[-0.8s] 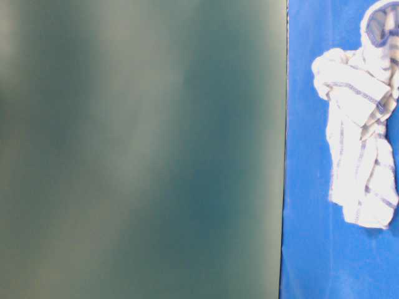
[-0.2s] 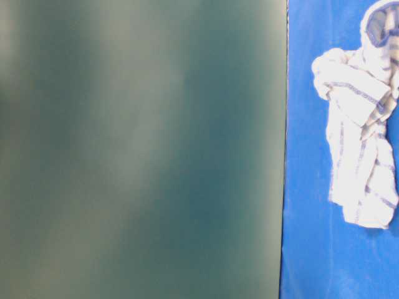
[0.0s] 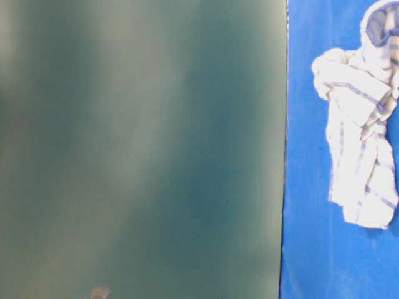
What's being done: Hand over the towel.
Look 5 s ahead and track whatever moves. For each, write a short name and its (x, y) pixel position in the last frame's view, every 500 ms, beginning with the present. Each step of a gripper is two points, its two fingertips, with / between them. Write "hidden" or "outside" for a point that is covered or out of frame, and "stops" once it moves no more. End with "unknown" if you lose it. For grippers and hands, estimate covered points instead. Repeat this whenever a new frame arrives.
white towel with blue stripes: (363, 118) (363, 118) (363, 118) (363, 118) (296, 143) (186, 176) (132, 191) (132, 192) (131, 209) (127, 208) (122, 207)
left gripper: (101, 289)/(96, 292) (238, 188)/(230, 188) (330, 139)/(314, 140) (395, 122)/(368, 126) (276, 140)/(270, 142) (134, 177)/(128, 177) (75, 199)/(68, 197) (75, 199)/(68, 197) (74, 199)/(67, 197) (63, 200)/(55, 198) (52, 201)/(42, 198)
right gripper: outside outside outside outside outside outside outside (129, 64)/(123, 56) (150, 210)/(142, 196) (152, 215)/(145, 203) (153, 219)/(147, 209)

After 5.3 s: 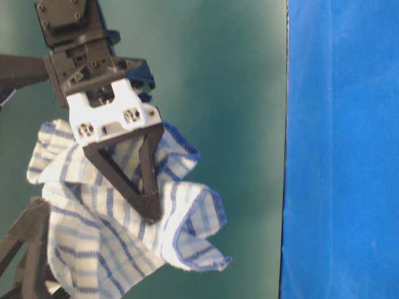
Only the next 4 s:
white towel with blue stripes: (120, 207) (111, 128) (138, 131) (324, 171) (340, 169) (340, 163) (343, 159) (346, 154) (348, 153)
left gripper: (45, 202)/(34, 199) (32, 262)/(3, 282) (34, 268)/(3, 288) (34, 267)/(4, 287) (34, 267)/(4, 287) (34, 267)/(4, 287) (39, 272)/(18, 283) (43, 276)/(33, 278) outside
right gripper: (155, 222)/(148, 213) (140, 148)/(135, 142) (175, 143)/(170, 138) (358, 161)/(349, 158) (388, 151)/(377, 150) (339, 136)/(321, 134) (236, 106)/(219, 104) (133, 77)/(116, 74) outside

